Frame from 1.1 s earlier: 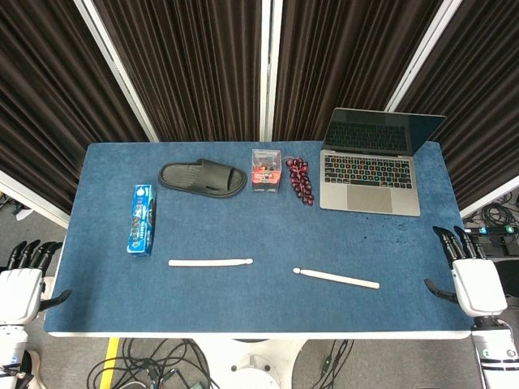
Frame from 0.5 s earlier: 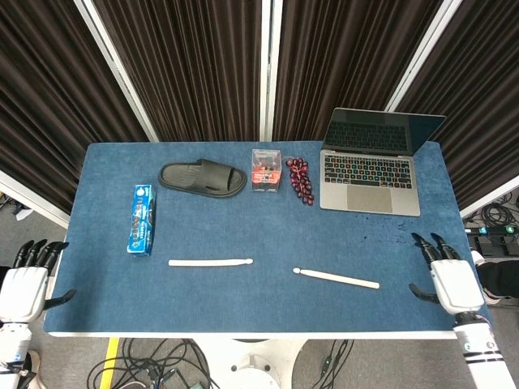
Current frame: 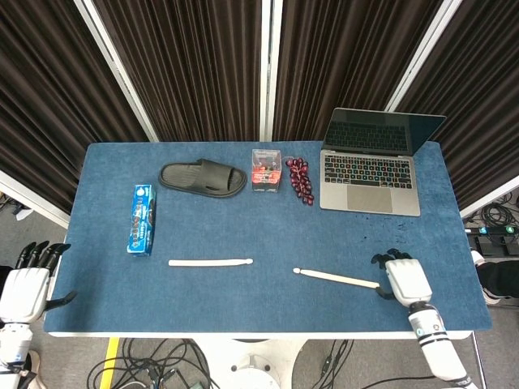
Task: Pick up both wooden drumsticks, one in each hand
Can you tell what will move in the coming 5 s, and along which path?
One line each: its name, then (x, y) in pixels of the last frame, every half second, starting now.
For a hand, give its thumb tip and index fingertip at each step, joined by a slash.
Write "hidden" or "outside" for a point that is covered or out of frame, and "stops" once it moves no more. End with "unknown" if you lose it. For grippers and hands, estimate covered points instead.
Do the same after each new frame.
wooden drumstick: (211, 263) (211, 263) (211, 263) (211, 263) (211, 263) (211, 263) (211, 263) (211, 263) (211, 263) (211, 258) (218, 244)
wooden drumstick: (337, 278) (337, 278) (337, 278) (337, 277) (341, 263) (362, 228) (379, 231) (380, 234) (381, 237) (382, 240) (356, 250)
left robot hand: (77, 292)/(71, 245) (77, 294)/(71, 247) (76, 294)/(70, 247) (76, 293)/(71, 246) (97, 282)/(95, 238) (149, 265)/(155, 235) (176, 271)/(186, 250) (183, 268)/(191, 254) (183, 267)/(190, 255) (185, 267)/(191, 255) (193, 262)/(196, 250)
right robot hand: (377, 289)/(372, 262) (368, 290)/(366, 272) (365, 287)/(362, 274) (359, 284)/(357, 274) (365, 273)/(362, 262) (388, 241)/(386, 229) (404, 246)/(402, 234) (403, 248)/(402, 237) (404, 251)/(403, 239) (404, 254)/(403, 242) (379, 263)/(377, 251)

